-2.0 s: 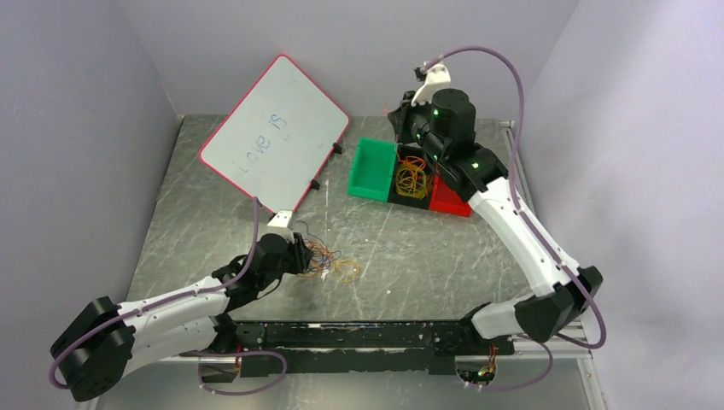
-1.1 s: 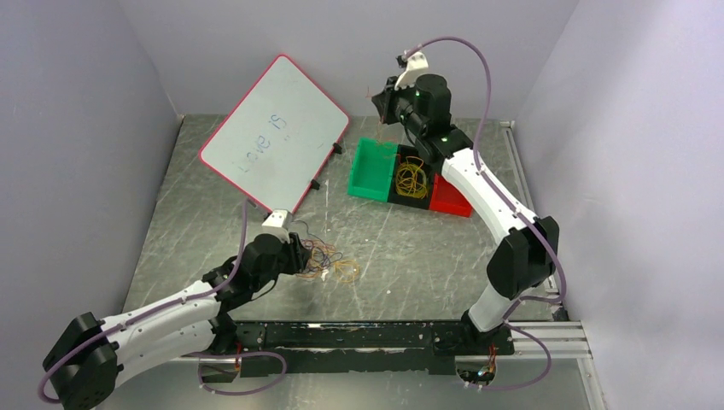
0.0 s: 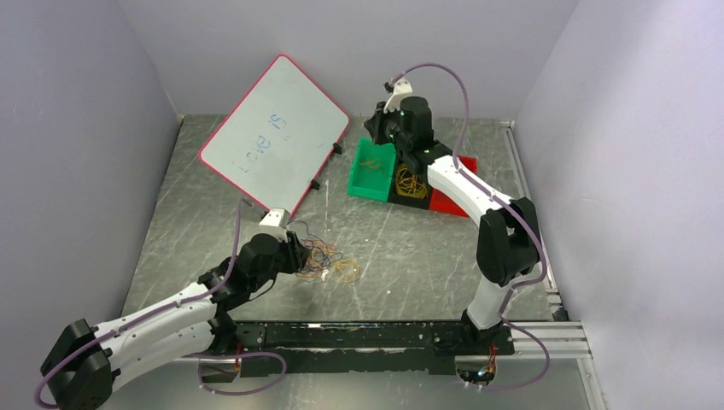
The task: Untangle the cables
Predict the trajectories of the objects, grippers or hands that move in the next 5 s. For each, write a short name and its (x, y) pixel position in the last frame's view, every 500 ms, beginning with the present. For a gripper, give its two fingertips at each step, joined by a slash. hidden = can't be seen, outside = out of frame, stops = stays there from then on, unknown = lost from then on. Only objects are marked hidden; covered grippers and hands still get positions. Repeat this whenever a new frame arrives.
short orange cable: (370, 153) (371, 169) (372, 172) (372, 173) hidden (372, 173) stops
robot's left gripper: (299, 248)/(309, 250) (297, 249)/(307, 250) (297, 249)/(307, 250) (296, 250)/(307, 251) (281, 233)/(300, 232) (258, 226)/(277, 222) (254, 230)/(272, 227) (254, 231)/(271, 227) (250, 230)/(268, 227) stops
robot's right gripper: (366, 123)/(367, 123) (370, 151)/(370, 151) (370, 161)/(376, 160) (373, 139)/(387, 137) (345, 182)/(358, 176) (306, 231)/(312, 221) (296, 245)/(298, 234) (291, 244)/(292, 234) (281, 251)/(282, 239) (286, 248)/(289, 238) (287, 238)/(287, 238)

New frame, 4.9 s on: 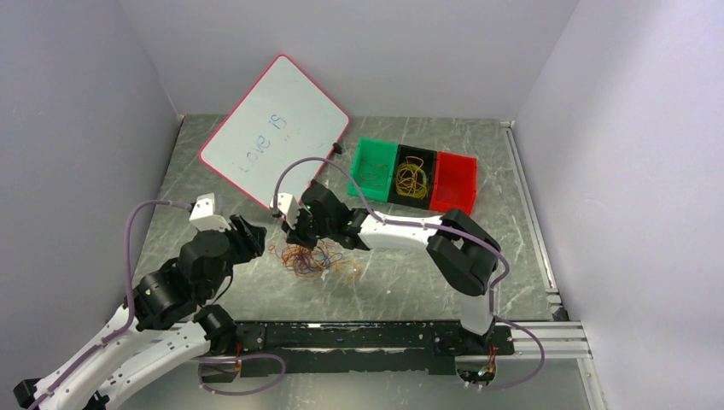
long orange cable: (299, 257) (296, 235) (322, 204) (322, 213) (319, 200) (337, 187) (376, 163) (477, 143) (423, 150) (392, 150) (383, 140)
multicoloured cable tangle: (320, 261) (319, 258) (341, 246) (336, 258) (336, 266) (332, 274) (327, 281) stops
robot's left gripper: (247, 231)/(264, 228) (256, 224)/(277, 225) (299, 209)/(318, 220) (329, 199)/(346, 213) (338, 227)/(346, 233) (329, 244)/(337, 250) (323, 255)/(330, 260) (320, 258)/(328, 262) (316, 256)/(324, 259) stops
robot's right gripper: (287, 240)/(287, 240) (296, 200)/(296, 200) (318, 173)/(318, 172) (323, 167)/(323, 167) (322, 157)/(322, 157) (360, 120)/(360, 120) (425, 89)/(425, 89) (491, 72)/(491, 72) (444, 81)/(444, 81) (397, 84)/(397, 84) (385, 75)/(385, 75)

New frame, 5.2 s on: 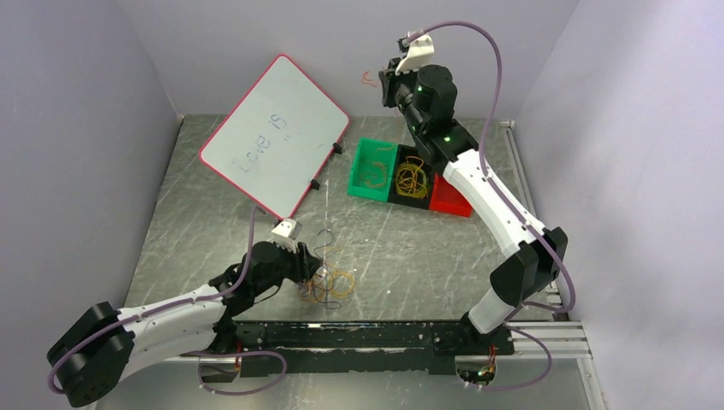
long orange cable: (379, 135) (380, 144) (380, 160) (380, 163) (376, 164) (372, 164) (372, 168) (372, 169) (370, 173) stops
robot's right gripper: (382, 73)/(382, 73) (377, 84)/(377, 84) (379, 124)/(380, 124) (376, 133)/(376, 133) (356, 131)/(356, 131) (352, 128)/(352, 128) (376, 147)/(376, 147) (384, 151)/(384, 151) (369, 165)/(369, 165) (368, 153)/(375, 151) (377, 153)/(389, 150)

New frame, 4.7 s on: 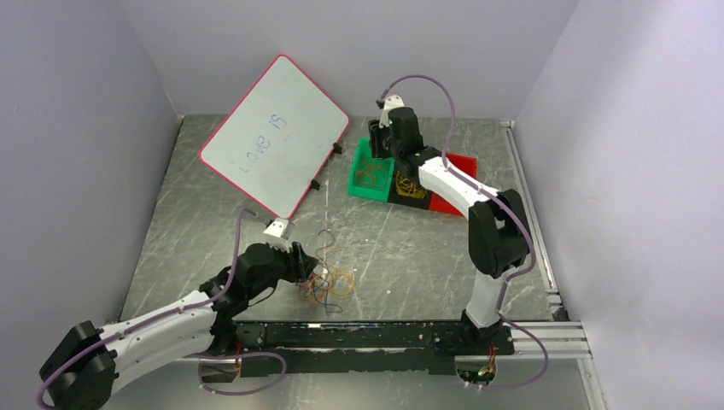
multicoloured cable tangle: (326, 281) (322, 281) (321, 280) (326, 279) (330, 278) (336, 277) (350, 272) stops
robot's left gripper: (305, 256)/(317, 259) (309, 245)/(320, 248) (283, 225)/(302, 224) (264, 235)/(285, 231) (267, 238)/(288, 234) (282, 248)/(301, 246) (302, 256)/(318, 257) (312, 247)/(325, 250) (319, 244)/(330, 249) (322, 250)/(331, 256) (325, 252)/(334, 258)
robot's right gripper: (370, 143)/(382, 141) (376, 171)/(388, 168) (344, 232)/(356, 224) (305, 276)/(318, 262) (321, 268)/(324, 266) (352, 267)/(353, 267) (364, 262)/(365, 261) (363, 266)/(364, 265) stops

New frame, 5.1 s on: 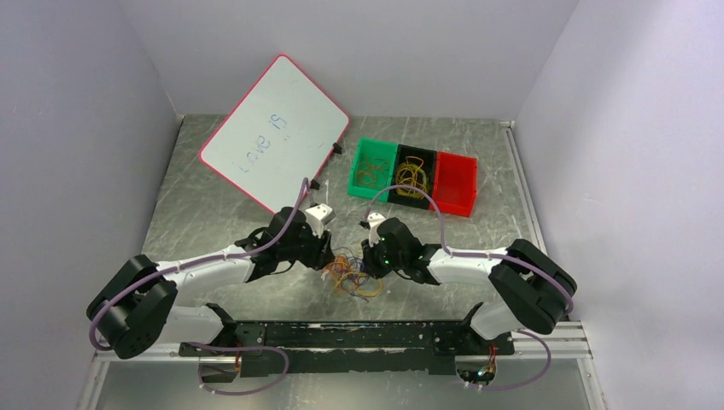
robot's left gripper: (325, 252)/(334, 258) (326, 257)/(331, 261) (327, 247)/(327, 248) (309, 223)/(309, 223) (317, 242)/(325, 246) (321, 243)/(331, 250) (324, 243)/(333, 250) (325, 237)/(334, 245) (327, 250)/(335, 258) (332, 251)/(333, 252) (324, 233)/(324, 233)

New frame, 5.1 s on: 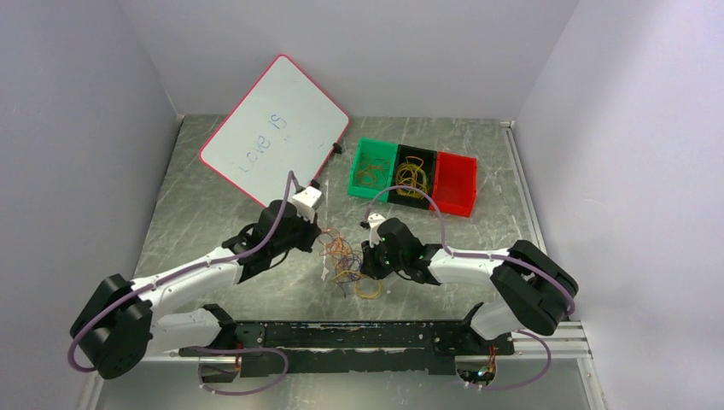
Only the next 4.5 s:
multicoloured cable tangle: (347, 264) (341, 252) (343, 254) (345, 256) (345, 256) (345, 254) (344, 248) stops
robot's left gripper: (320, 231)/(321, 231) (315, 225)/(315, 225) (320, 229)/(320, 229) (323, 232)/(323, 232) (323, 232)/(323, 232) (321, 229)/(324, 231) (307, 213)/(329, 233) (324, 197)/(345, 218) (341, 216)/(349, 225) (335, 246)/(336, 248)
robot's right gripper: (361, 270)/(363, 269) (354, 248)/(363, 240) (342, 234)/(349, 220) (331, 230)/(334, 218) (331, 233)/(332, 224) (331, 226)/(331, 226) (336, 209)/(336, 209) (332, 193)/(332, 193) (332, 187)/(332, 187) (351, 172)/(351, 172)

